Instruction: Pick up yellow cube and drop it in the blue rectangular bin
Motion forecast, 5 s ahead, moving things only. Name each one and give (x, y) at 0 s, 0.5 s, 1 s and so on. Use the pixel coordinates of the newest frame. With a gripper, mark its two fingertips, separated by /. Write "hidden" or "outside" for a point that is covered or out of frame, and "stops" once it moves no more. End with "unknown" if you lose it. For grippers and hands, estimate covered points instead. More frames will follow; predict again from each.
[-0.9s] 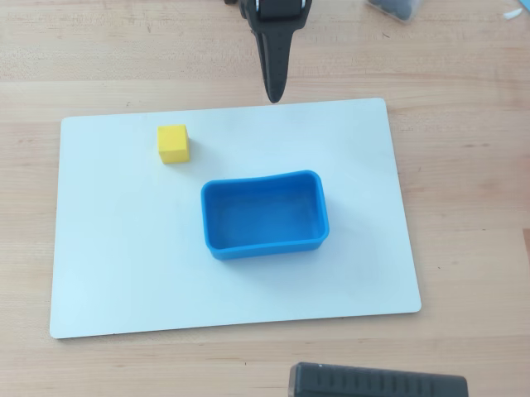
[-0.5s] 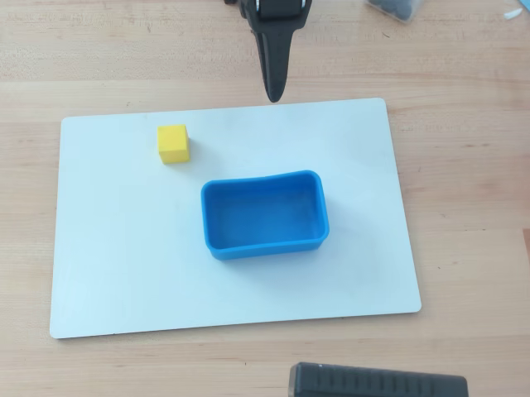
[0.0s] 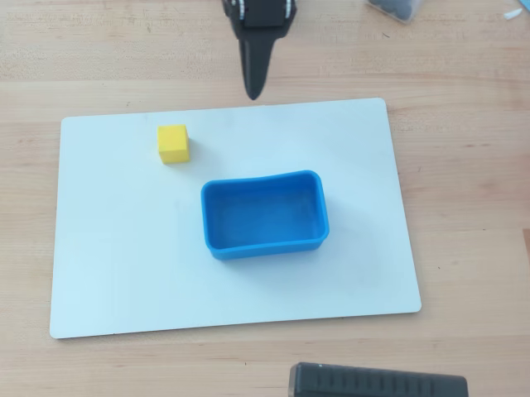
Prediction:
yellow cube: (173, 144) (173, 144) (173, 144) (173, 144) (173, 144) (174, 143) (175, 143) (174, 141) (178, 140) (204, 150) (248, 188)
gripper: (255, 99)/(255, 99) (196, 98)/(196, 98) (168, 120)/(168, 120) (169, 127)/(168, 142) (168, 121)/(166, 148) (174, 120)/(173, 147) (176, 135)/(174, 161) (180, 135)/(180, 155) (181, 134)/(181, 150) (214, 138)/(214, 156) (273, 187)/(275, 205)

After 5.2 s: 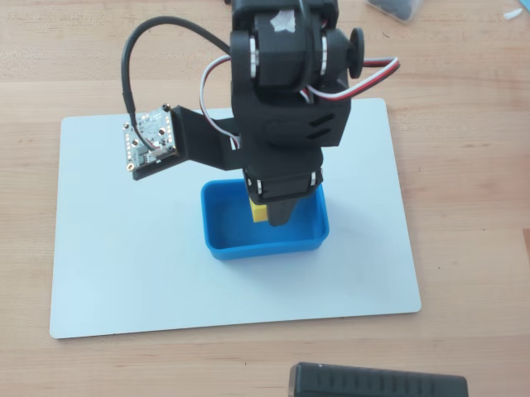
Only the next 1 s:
yellow cube: (266, 203) (267, 220) (267, 220)
gripper: (274, 194)/(276, 213) (276, 193)/(278, 216) (281, 89)/(281, 89)

